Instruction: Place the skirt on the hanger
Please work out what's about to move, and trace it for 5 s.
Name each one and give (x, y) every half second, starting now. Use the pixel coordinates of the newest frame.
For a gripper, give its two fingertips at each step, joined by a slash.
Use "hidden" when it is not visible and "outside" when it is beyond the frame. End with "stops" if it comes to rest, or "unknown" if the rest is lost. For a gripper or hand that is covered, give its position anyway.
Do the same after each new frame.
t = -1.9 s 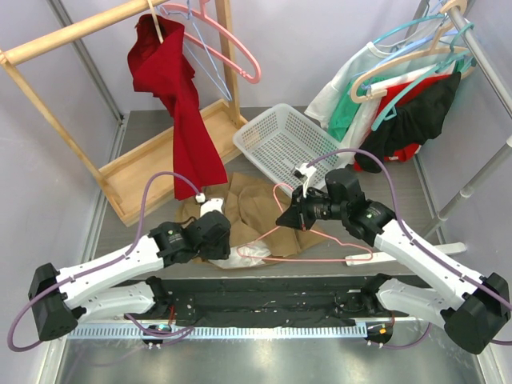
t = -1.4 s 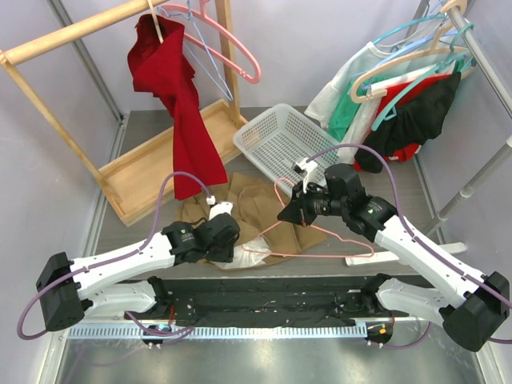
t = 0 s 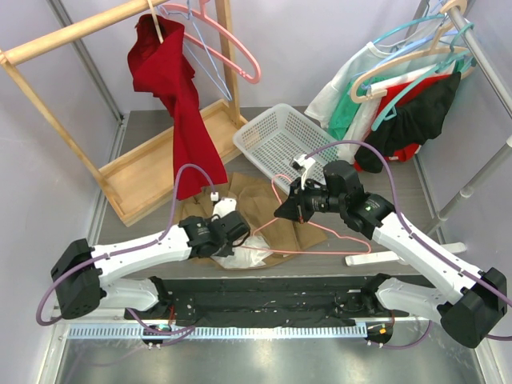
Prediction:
pink wire hanger: (300, 227) (295, 228) (290, 228) (284, 231) (278, 234) (277, 234) (274, 235) stops
robot's left gripper: (223, 247)/(224, 247) (220, 241)/(220, 241) (214, 239)/(214, 239) (212, 238)/(212, 238) (210, 236)/(211, 236) (206, 234)/(207, 234) (190, 233)/(198, 232) (178, 243)/(196, 238) (175, 246)/(193, 238) (176, 242)/(194, 234) (180, 240)/(198, 232)
robot's right gripper: (276, 212)/(276, 212) (273, 215)/(274, 214) (268, 214)/(268, 214) (261, 215)/(261, 214) (259, 219)/(259, 219) (259, 213)/(259, 212) stops

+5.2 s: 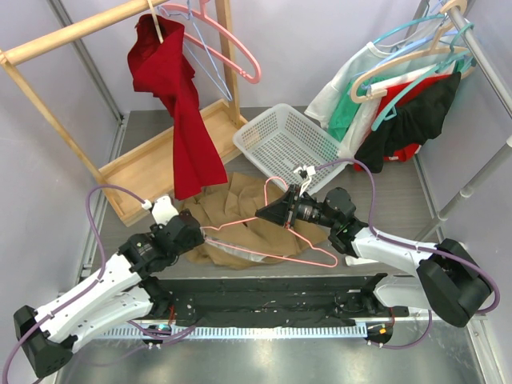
pink wire hanger: (270, 233) (270, 232) (267, 231) (265, 230) (258, 222) (254, 214) (256, 213) (259, 215) (258, 218) (253, 216) (241, 204)
robot's left gripper: (180, 240)/(198, 231) (180, 240)/(198, 230) (193, 240)/(210, 233) (191, 240)/(213, 234) (194, 227)/(222, 228) (211, 208)/(234, 215) (234, 215)/(235, 216) (236, 214)/(241, 218) (240, 217)/(243, 219) (241, 222)/(242, 222) (229, 211)/(229, 211)
robot's right gripper: (256, 212)/(256, 212) (256, 212)/(256, 211) (253, 211)/(253, 211) (250, 211)/(250, 211) (244, 204)/(245, 204) (242, 197)/(242, 197) (242, 196)/(242, 196) (243, 200)/(243, 199) (241, 202)/(241, 202) (241, 199)/(242, 197) (274, 184)/(282, 180)

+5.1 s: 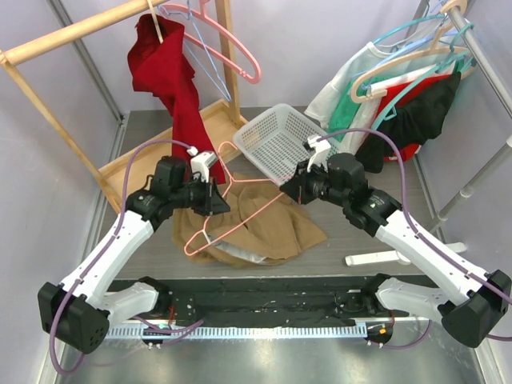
robot's left gripper: (228, 208)/(229, 208) (227, 198)/(228, 198) (227, 197)/(228, 198) (227, 197)/(228, 197) (227, 201)/(228, 202) (227, 203)/(228, 203) (227, 203)/(228, 204) (227, 203)/(228, 204) (227, 204)/(228, 204) (226, 202)/(227, 203) (219, 209)/(220, 209)
robot's right gripper: (280, 188)/(281, 187) (290, 260)/(295, 258) (289, 265)/(294, 263) (286, 251)/(297, 248) (284, 240)/(295, 237) (288, 232)/(290, 232) (291, 230)/(291, 230) (287, 232)/(293, 231) (291, 229)/(291, 229) (289, 206)/(289, 206) (299, 188)/(299, 188)

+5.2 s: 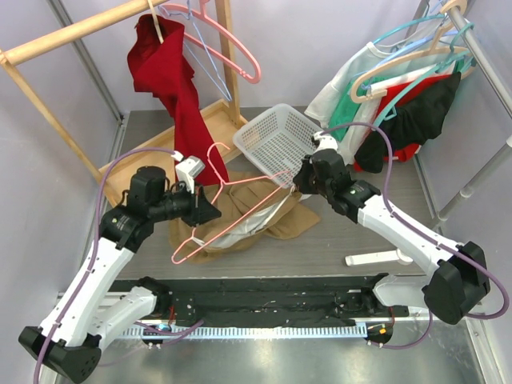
pink wire hanger: (227, 205) (226, 209) (224, 209) (221, 209) stops
robot's left gripper: (220, 212)/(220, 212) (218, 216)/(218, 216) (216, 217)/(216, 217) (212, 217)/(213, 217) (210, 216)/(211, 216) (213, 219)/(214, 220) (215, 223)/(215, 223) (211, 220)/(212, 221) stops

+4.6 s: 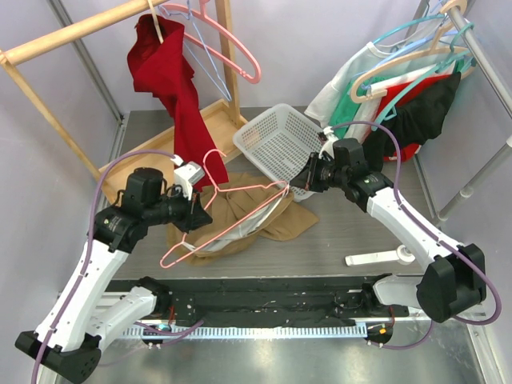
pink wire hanger: (220, 210) (222, 213) (221, 214) (220, 210) (221, 209) (223, 209) (228, 205) (228, 200) (212, 197) (176, 197) (140, 216)
tan skirt with white lining: (238, 217) (238, 217) (238, 218) (238, 217) (238, 217) (238, 217) (238, 217) (238, 217) (232, 219) (213, 225) (199, 237)
robot's left gripper: (211, 218)/(212, 219) (212, 219)/(213, 219) (214, 222)/(215, 223) (210, 216)/(211, 217) (210, 215)/(211, 216) (214, 218)/(215, 218) (222, 212)/(223, 213) (225, 204)/(226, 204) (209, 203)/(210, 204) (168, 208)/(170, 208) (142, 229)/(143, 229)
robot's right gripper: (292, 183)/(292, 183) (292, 182)/(292, 182) (289, 180)/(289, 180) (290, 179)/(290, 179) (289, 181)/(289, 181) (287, 181)/(287, 181) (280, 182)/(280, 182) (275, 182)/(283, 182) (283, 165)/(303, 159) (291, 161)/(314, 156) (286, 167)/(308, 162)

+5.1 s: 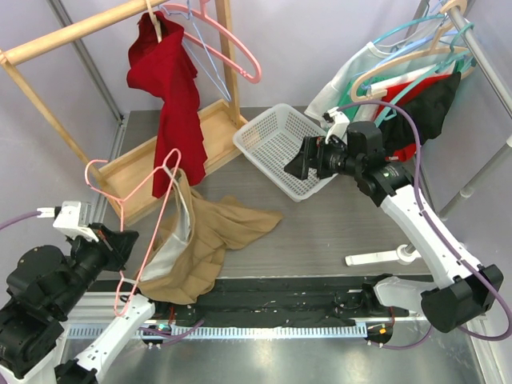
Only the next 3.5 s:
pink wire hanger: (134, 220) (98, 188) (111, 111) (122, 79) (128, 75) (133, 78) stops
tan skirt with white lining: (198, 239) (163, 222) (154, 190) (159, 168) (156, 159) stops
dark red garment: (171, 103) (170, 105) (175, 101) (177, 99) (178, 101) (182, 100) (187, 98) (191, 94)
robot's left gripper: (136, 229)/(137, 229) (102, 195)/(103, 194) (121, 103)/(123, 103) (111, 74)/(112, 74) (113, 65)/(114, 65) (124, 92)/(149, 82) (94, 122)/(131, 104) (128, 203)/(161, 191)
robot's right gripper: (285, 168)/(307, 164) (282, 168)/(303, 164) (281, 166)/(302, 162) (281, 166)/(302, 161) (280, 165)/(300, 162) (280, 164)/(301, 162) (287, 159)/(310, 157) (298, 176)/(324, 173)

